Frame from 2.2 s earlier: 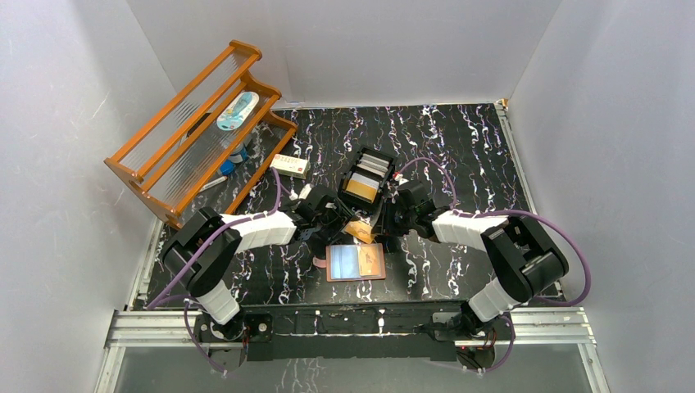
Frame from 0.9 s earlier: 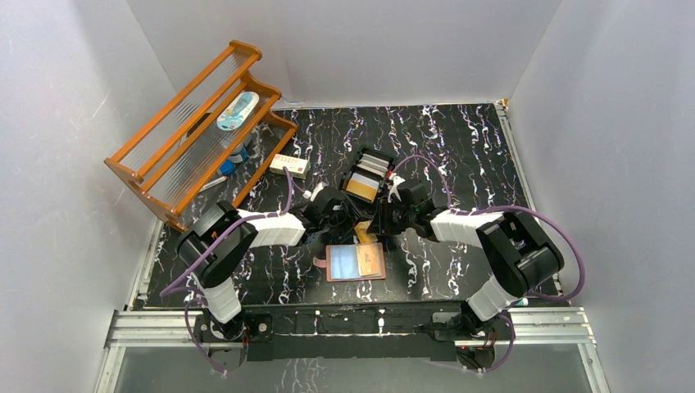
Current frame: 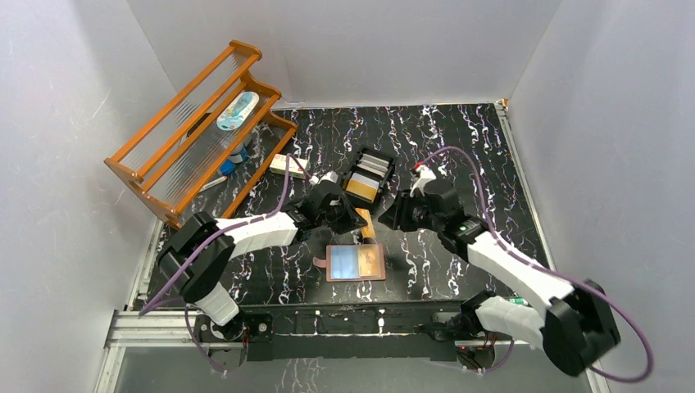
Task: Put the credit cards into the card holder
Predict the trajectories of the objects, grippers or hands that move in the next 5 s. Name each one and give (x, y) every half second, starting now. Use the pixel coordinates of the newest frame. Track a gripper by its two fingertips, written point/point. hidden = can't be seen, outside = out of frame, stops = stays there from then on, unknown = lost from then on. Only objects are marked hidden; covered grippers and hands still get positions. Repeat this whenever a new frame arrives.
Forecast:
gold credit card: (365, 224) (369, 232) (371, 240) (372, 247) (371, 252) (366, 255) stops
robot's left gripper: (365, 222)/(366, 222) (370, 230)/(371, 230) (369, 229)/(371, 229) (328, 246)/(340, 242) (311, 256)/(330, 252) (315, 257)/(327, 255) (316, 259)/(318, 258) (326, 252)/(330, 251) (350, 252)/(353, 251) (339, 255)/(343, 254) (329, 254)/(332, 253)
robot's right gripper: (379, 218)/(387, 218) (377, 213)/(383, 214) (375, 215)/(375, 215) (376, 226)/(376, 226) (376, 237)/(376, 237) (361, 239)/(361, 239) (365, 240)/(365, 240) (365, 242)/(365, 242) (361, 241)/(361, 241) (368, 244)/(368, 244) (367, 244)/(367, 244)

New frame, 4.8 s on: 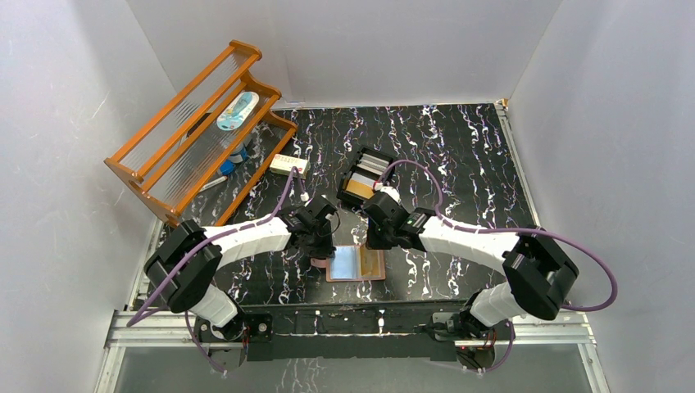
robot's left gripper: (329, 254)/(332, 253) (325, 255)/(330, 254) (316, 251)/(330, 249) (309, 261)/(322, 260) (315, 263)/(319, 263) (316, 264)/(320, 263) (322, 261)/(326, 261) (324, 260)/(328, 260) (325, 260)/(329, 259) (329, 259)/(333, 259) (332, 258)/(335, 258)

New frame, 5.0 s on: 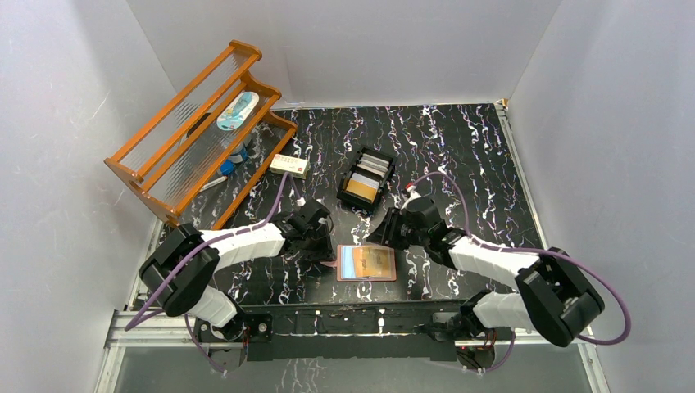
gold credit card: (367, 262) (366, 262) (359, 262) (351, 262) stops
robot's left gripper: (331, 258)/(335, 258) (332, 259)/(335, 258) (331, 259)/(334, 258) (331, 259)/(334, 258) (325, 259)/(334, 256) (332, 248)/(346, 245) (336, 259)/(352, 255) (340, 258)/(355, 254) stops
robot's right gripper: (368, 238)/(375, 240) (367, 252)/(376, 254) (358, 258)/(365, 260) (357, 260)/(357, 260) (358, 261)/(363, 262) (369, 259)/(371, 260) stops

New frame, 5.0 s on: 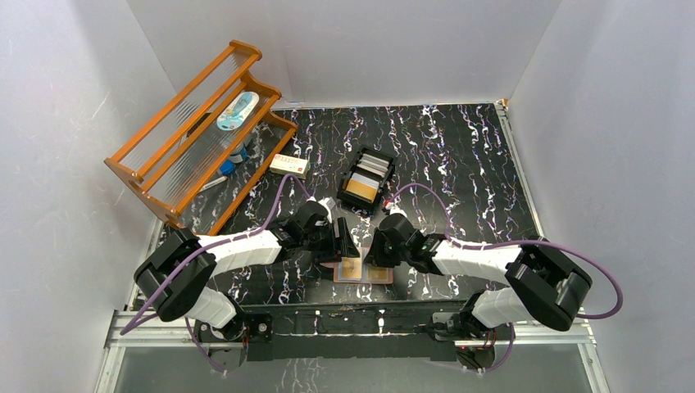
robot's left gripper: (341, 258)/(359, 254) (340, 258)/(358, 255) (339, 258)/(357, 254) (336, 258)/(354, 254) (337, 258)/(355, 254) (339, 257)/(357, 253) (339, 258)/(357, 254) (344, 258)/(361, 254) (349, 257)/(366, 252) (352, 256)/(366, 252) (356, 255)/(360, 254)

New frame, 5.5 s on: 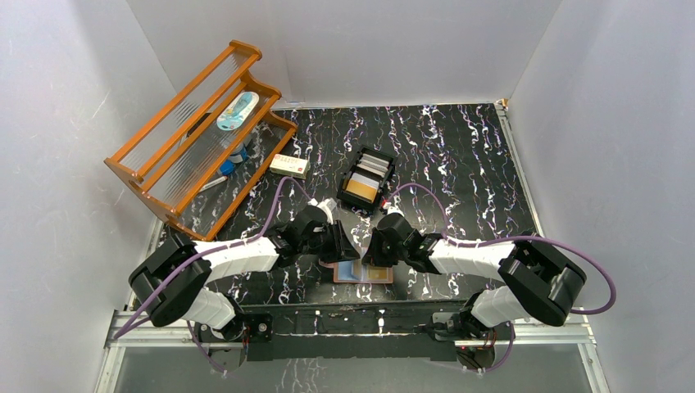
robot's left gripper: (355, 257)/(359, 255) (357, 253)/(360, 253) (359, 253)/(359, 253) (354, 260)/(356, 259) (354, 258)/(362, 257) (358, 259)/(368, 259) (347, 258)/(357, 257) (318, 231)/(333, 230) (299, 227)/(316, 227) (286, 223)/(304, 223) (286, 226)/(304, 226)
robot's right gripper: (363, 260)/(364, 260) (363, 260)/(364, 260) (363, 260)/(364, 260) (367, 259)/(369, 260) (374, 252)/(378, 253) (372, 249)/(383, 249) (378, 250)/(388, 250) (373, 194)/(389, 190) (360, 178)/(373, 167) (360, 189)/(370, 177) (364, 180)/(365, 179)

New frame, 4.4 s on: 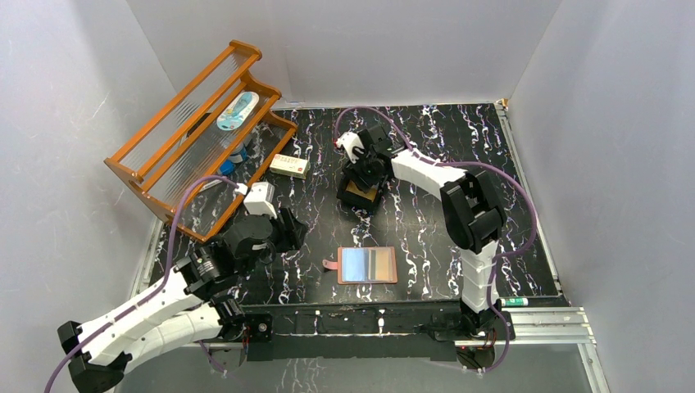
gold card with black stripe: (362, 188) (364, 185) (364, 182) (365, 178) (368, 178) (376, 225) (375, 245) (375, 255) (377, 258) stops
robot's left gripper: (289, 225)/(306, 225) (286, 225)/(304, 225) (288, 228)/(306, 227) (298, 245)/(319, 244) (305, 255)/(328, 253) (310, 260)/(332, 258) (319, 262)/(325, 262) (322, 264)/(324, 264) (324, 264)/(326, 264) (320, 260)/(330, 259) (328, 260)/(341, 258)
robot's right gripper: (359, 188)/(369, 175) (363, 184)/(366, 179) (363, 180)/(364, 178) (365, 175)/(365, 175) (370, 179)/(370, 179) (380, 230)/(380, 230) (378, 248)/(378, 248) (380, 261)/(380, 261) stops

